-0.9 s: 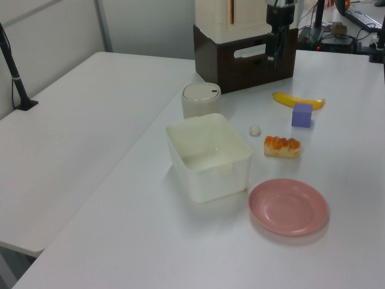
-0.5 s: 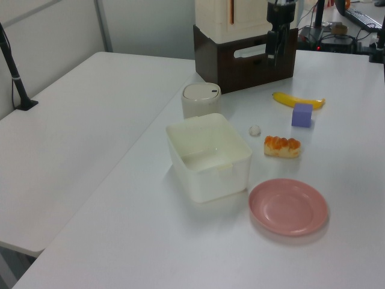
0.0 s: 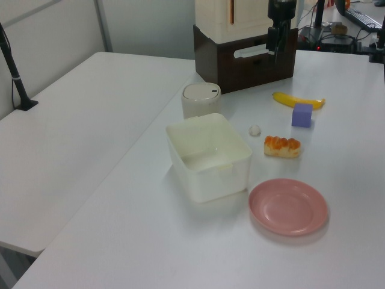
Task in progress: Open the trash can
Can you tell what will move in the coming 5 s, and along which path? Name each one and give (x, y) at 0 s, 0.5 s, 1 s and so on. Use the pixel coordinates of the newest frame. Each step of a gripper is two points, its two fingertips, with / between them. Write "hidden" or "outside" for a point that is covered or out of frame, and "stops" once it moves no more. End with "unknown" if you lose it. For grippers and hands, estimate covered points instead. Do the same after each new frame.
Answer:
gripper: (281, 51)/(272, 62) (283, 52)/(274, 63) (283, 52)/(274, 63) (282, 55)/(273, 66) (280, 59)/(272, 70) (269, 64)/(262, 74) (231, 69)/(230, 70) (211, 81)/(210, 83) (209, 91)/(208, 93) (219, 78)/(218, 80) (269, 57)/(262, 68)

